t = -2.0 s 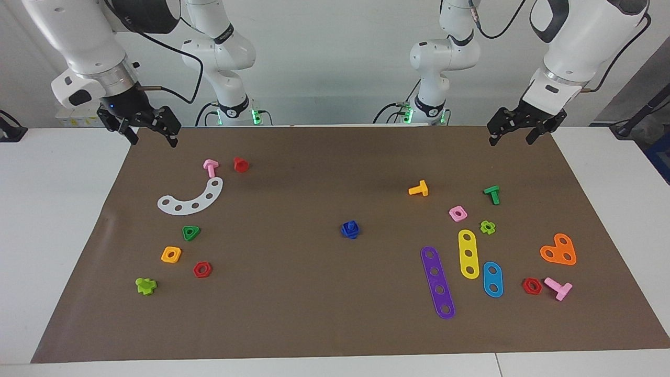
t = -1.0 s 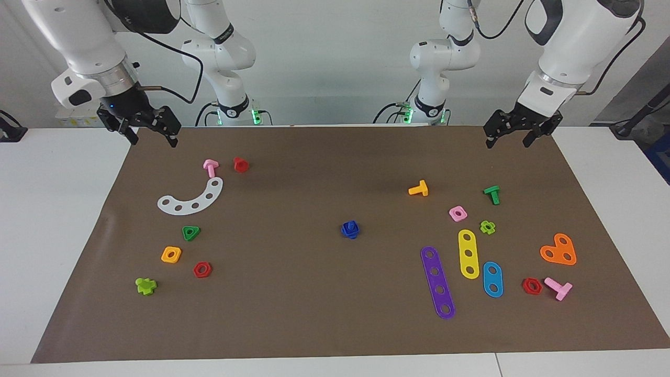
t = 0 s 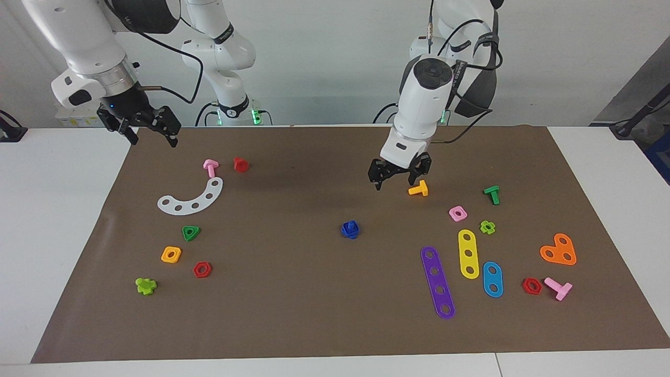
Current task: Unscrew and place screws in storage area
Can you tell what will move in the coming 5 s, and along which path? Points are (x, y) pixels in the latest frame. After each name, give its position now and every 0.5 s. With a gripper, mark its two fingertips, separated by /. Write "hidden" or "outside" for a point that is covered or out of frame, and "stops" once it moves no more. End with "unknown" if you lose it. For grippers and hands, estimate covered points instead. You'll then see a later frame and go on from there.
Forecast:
robot's left gripper: (379, 188)/(409, 183) (348, 216)/(375, 210) (340, 228)/(365, 223) (340, 229)/(363, 225) (340, 228)/(360, 224) (340, 228)/(358, 225) (341, 228)/(358, 225) (343, 228)/(357, 226) (344, 227)/(358, 224) (345, 225)/(359, 222) (345, 220)/(359, 217)

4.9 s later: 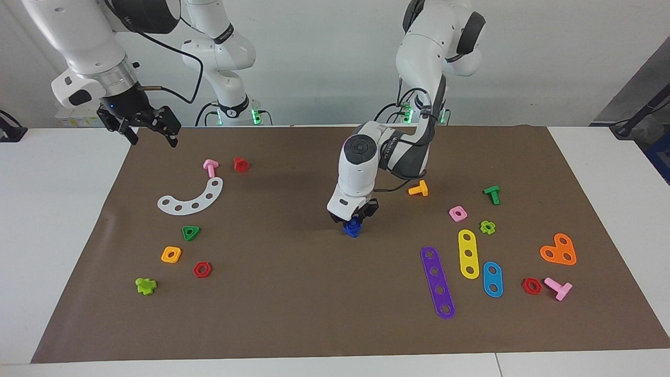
blue square nut: (353, 224) (373, 228) (406, 229) (425, 229) stops
robot's left gripper: (344, 222)/(358, 219) (361, 225)/(376, 220) (407, 228)/(422, 226) (421, 227)/(435, 228) (421, 220)/(449, 223) (474, 192)/(506, 192) (496, 157)/(530, 157) (494, 149)/(528, 147) (490, 149)/(523, 147) (490, 148)/(524, 146) (496, 148)/(529, 145)
robot's right gripper: (136, 142)/(173, 144) (136, 142)/(173, 144) (136, 142)/(173, 144) (134, 146)/(171, 148) (135, 138)/(173, 140) (235, 172)/(271, 174) (308, 205)/(340, 207) (339, 220)/(369, 221) (343, 228)/(362, 228) stops

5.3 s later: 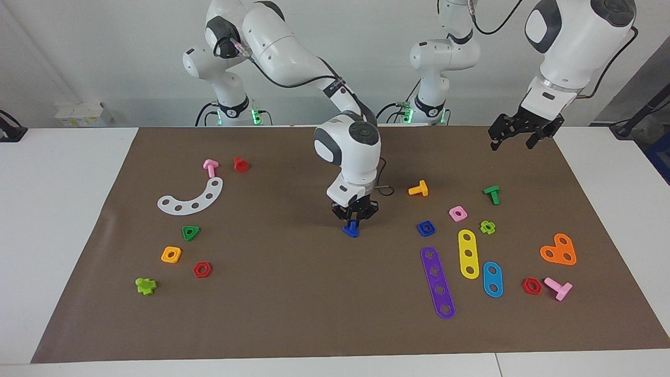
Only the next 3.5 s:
blue screw: (351, 229) (350, 229) (295, 228) (226, 226) (221, 227) stops
robot's right gripper: (349, 226)/(357, 225) (351, 227)/(357, 226) (309, 222)/(316, 223) (215, 222)/(222, 222) (215, 224)/(221, 224) (198, 219)/(223, 221) (149, 157)/(185, 162) (148, 139)/(186, 141)

